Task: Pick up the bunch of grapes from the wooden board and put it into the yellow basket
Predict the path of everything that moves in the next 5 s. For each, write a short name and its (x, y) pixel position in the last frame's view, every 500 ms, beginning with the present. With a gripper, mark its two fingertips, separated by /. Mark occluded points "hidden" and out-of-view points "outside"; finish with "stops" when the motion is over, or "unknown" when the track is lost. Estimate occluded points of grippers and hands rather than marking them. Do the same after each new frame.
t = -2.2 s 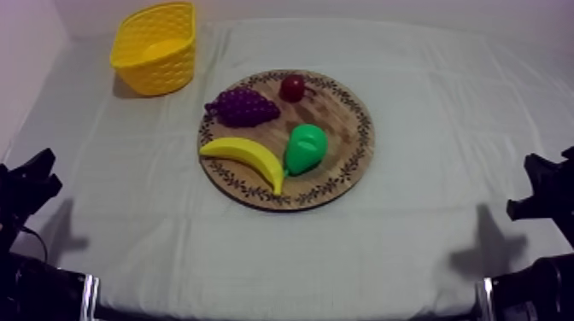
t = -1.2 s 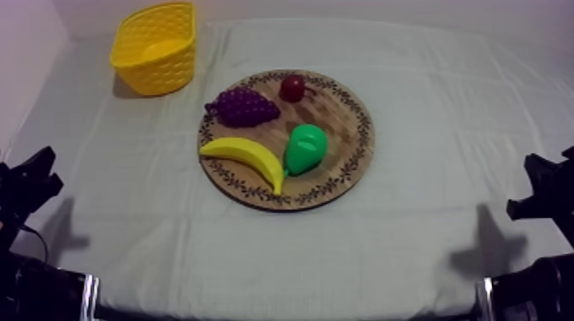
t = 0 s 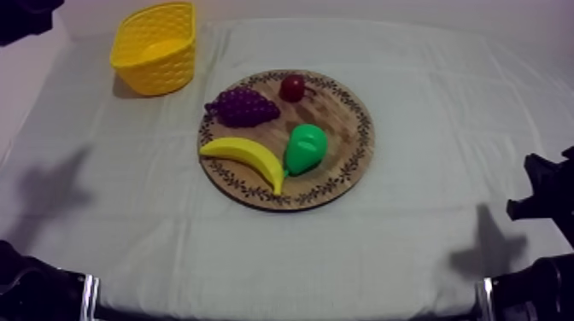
robot's left gripper: outside outside outside outside (206, 11)/(206, 11) (222, 43)/(222, 43) (214, 43)/(223, 69) (203, 50)/(227, 107) (220, 69)/(243, 122) (228, 84)/(250, 129) (233, 91)/(253, 134)

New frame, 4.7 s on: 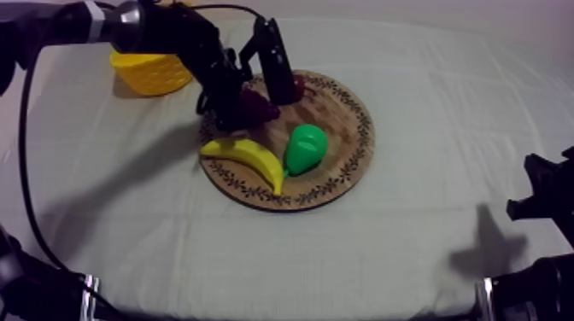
purple bunch of grapes: (243, 108) (243, 108) (243, 108) (243, 104) (241, 84) (240, 64) (219, 40) (122, 1) (107, 11) (112, 22) (132, 34)
robot's left gripper: (229, 88)/(250, 131) (236, 92)/(255, 134) (238, 97)/(253, 130) (238, 98)/(253, 129) (238, 88)/(253, 122) (237, 69)/(256, 110) (202, 16)/(235, 55) outside (83, 20)/(120, 20) outside (132, 30)/(163, 28)

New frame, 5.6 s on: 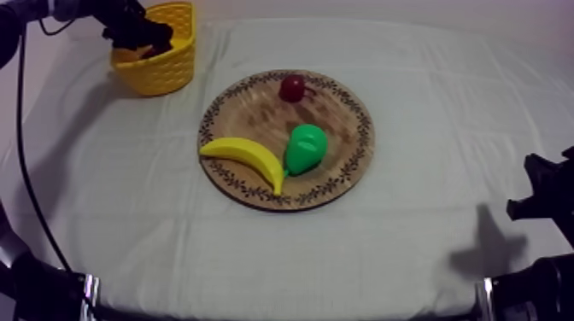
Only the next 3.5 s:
robot's left gripper: (141, 50)/(174, 50) (136, 40)/(178, 40) (98, 27)/(136, 23) (50, 64)/(79, 59) (47, 137)/(70, 136) (56, 163)/(62, 163) (55, 161)/(55, 161) (55, 157)/(55, 157)

